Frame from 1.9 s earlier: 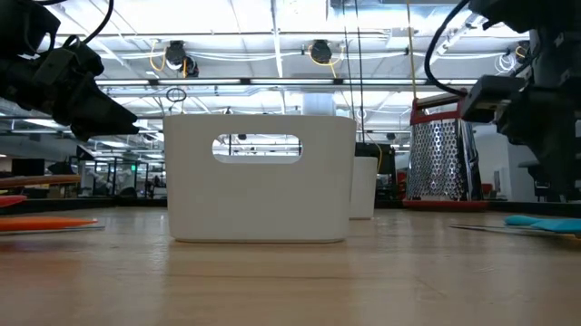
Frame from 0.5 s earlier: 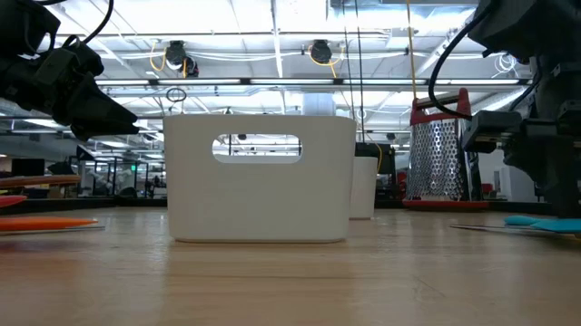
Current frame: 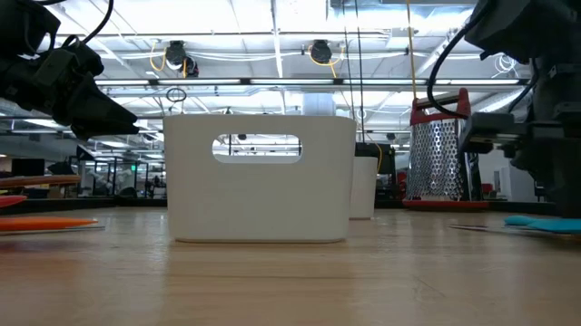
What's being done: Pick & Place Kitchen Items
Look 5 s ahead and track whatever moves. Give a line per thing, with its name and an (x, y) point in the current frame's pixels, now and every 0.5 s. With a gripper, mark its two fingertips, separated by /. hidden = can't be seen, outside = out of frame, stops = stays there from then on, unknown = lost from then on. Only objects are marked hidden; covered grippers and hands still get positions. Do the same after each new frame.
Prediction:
yellow spatula: hidden hidden (565, 215) (553, 163) (481, 90) (385, 50) (350, 55) (330, 76) (314, 102) (303, 125) (303, 146)
blue utensil: (556, 225) (552, 225) (538, 224) stops
robot's right gripper: (560, 263)/outside (555, 261)/(566, 264) (546, 247)/(555, 249) (539, 199)/(546, 201) (449, 128)/(454, 131) (374, 76)/(375, 79) (346, 79)/(347, 81) (329, 111)/(330, 113) (303, 124)/(304, 125) (302, 153)/(302, 154) (304, 161)/(308, 167)

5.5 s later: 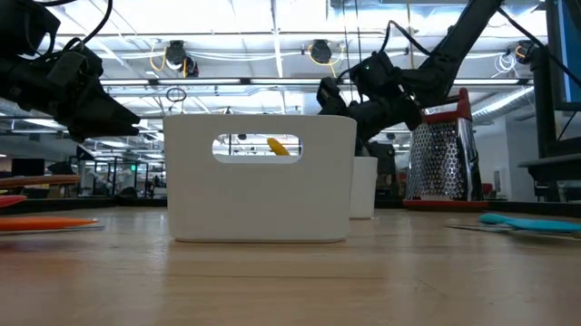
robot's left gripper: (139, 131)/(139, 121) (139, 131)/(139, 120) (138, 132)/(139, 119) (137, 117)/(129, 98) (131, 98)/(118, 78) (133, 110)/(122, 91) (91, 104)/(77, 86) outside outside outside outside
robot's right gripper: (300, 145)/(306, 156) (297, 99)/(300, 110) (296, 65)/(298, 78) (301, 34)/(303, 49) (342, 42)/(343, 57) (390, 24)/(388, 40) (409, 36)/(405, 50) (421, 53)/(417, 67) (424, 48)/(419, 60) stops

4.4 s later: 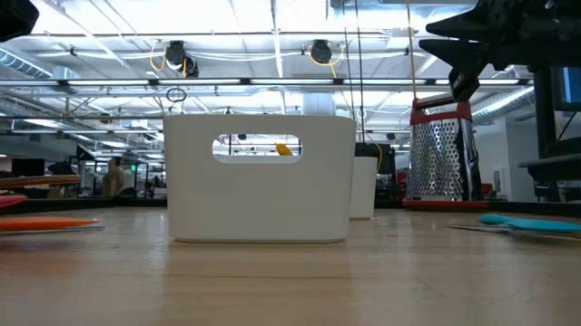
orange utensil: (32, 224) (32, 224) (32, 224) (32, 224) (36, 223) (51, 223) (51, 222) (52, 221) (52, 220) (51, 222) (51, 225)

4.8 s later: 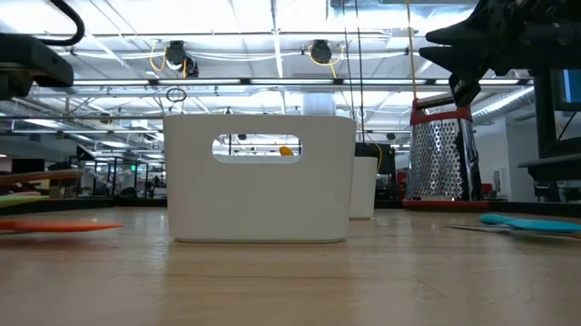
green spoon: hidden hidden hidden hidden hidden (45, 41) (144, 39) (182, 49) (196, 77) (211, 114) (225, 151)
robot's left gripper: outside outside outside outside outside outside (118, 14)/(129, 1) (164, 28)/(172, 18) (197, 61)/(206, 56) (217, 103)/(227, 101) (222, 124)/(232, 123)

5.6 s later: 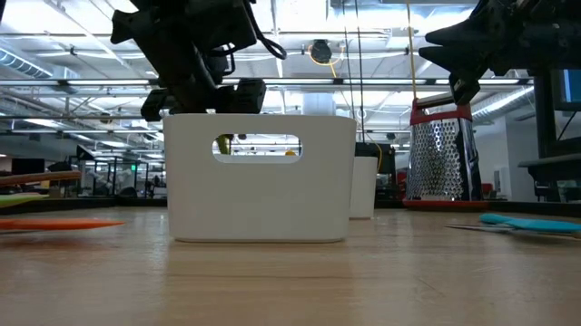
robot's left gripper: (222, 138)/(235, 137) (215, 131)/(241, 127) (193, 57)/(212, 23) (55, 58)/(73, 13) outside outside (23, 120)/outside (39, 158)/outside (29, 152)/outside (21, 163)/outside (20, 164)/outside

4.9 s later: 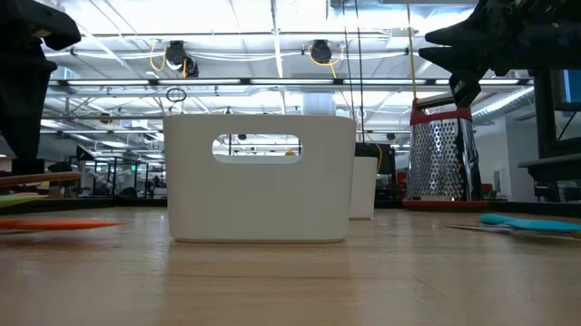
robot's left gripper: (25, 163)/outside (3, 167)/outside outside outside (2, 171)/outside (58, 123)/(42, 128) (69, 118)/(48, 114) (6, 120)/outside (31, 115)/outside (68, 139)/(31, 156) (52, 131)/(18, 152)

